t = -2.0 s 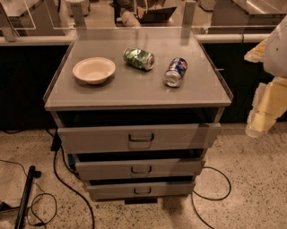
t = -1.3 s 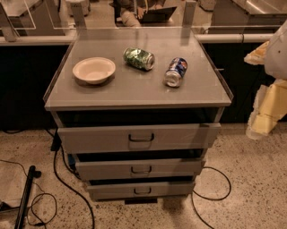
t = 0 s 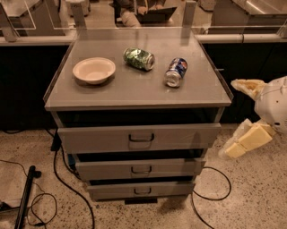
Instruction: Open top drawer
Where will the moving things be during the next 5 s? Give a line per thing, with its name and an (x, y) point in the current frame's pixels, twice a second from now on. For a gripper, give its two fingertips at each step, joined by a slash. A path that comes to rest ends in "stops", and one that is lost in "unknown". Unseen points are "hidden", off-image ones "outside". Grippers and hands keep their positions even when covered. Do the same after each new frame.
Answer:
white gripper with yellow fingers: (231, 83)/(221, 155) (231, 85)/(220, 156) (219, 95)/(209, 161) (211, 107)/(202, 168) (204, 114)/(197, 171) (198, 115)/(190, 170) (192, 116)/(186, 171) (183, 117)/(179, 170) (176, 119)/(173, 169) (174, 117)/(170, 166) (174, 116)/(169, 165)

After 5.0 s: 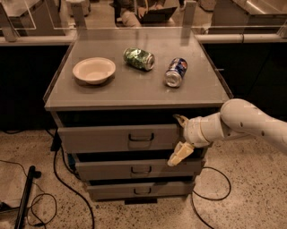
gray drawer with black handle: (139, 136) (139, 136) (139, 139) (139, 142) (139, 143) (139, 145) (139, 150) stops
white gripper with yellow fingers: (174, 116)/(169, 165) (172, 119)/(166, 153) (170, 125)/(167, 144) (170, 130)/(168, 141) (170, 131)/(168, 142) (171, 134)/(169, 145) (172, 143)/(171, 153) (172, 142)/(171, 152) (172, 142)/(170, 152) (173, 137)/(171, 155) (174, 136)/(171, 157)

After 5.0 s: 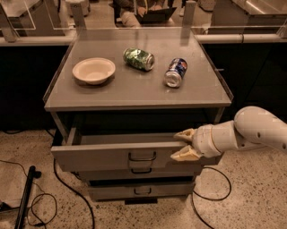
gray drawer with black handle: (139, 148) (139, 151) (139, 154) (139, 156) (139, 156) (139, 156) (139, 156) (138, 157) (138, 160) (138, 164) (138, 164)
white gripper with yellow fingers: (174, 136)/(171, 157) (177, 143)/(174, 160) (179, 150)/(178, 164) (181, 155)/(180, 166) (181, 154)/(180, 165) (183, 150)/(181, 170) (187, 137)/(183, 183) (187, 150)/(184, 177) (189, 161)/(187, 174) (190, 168)/(188, 181) (190, 168)/(188, 180)

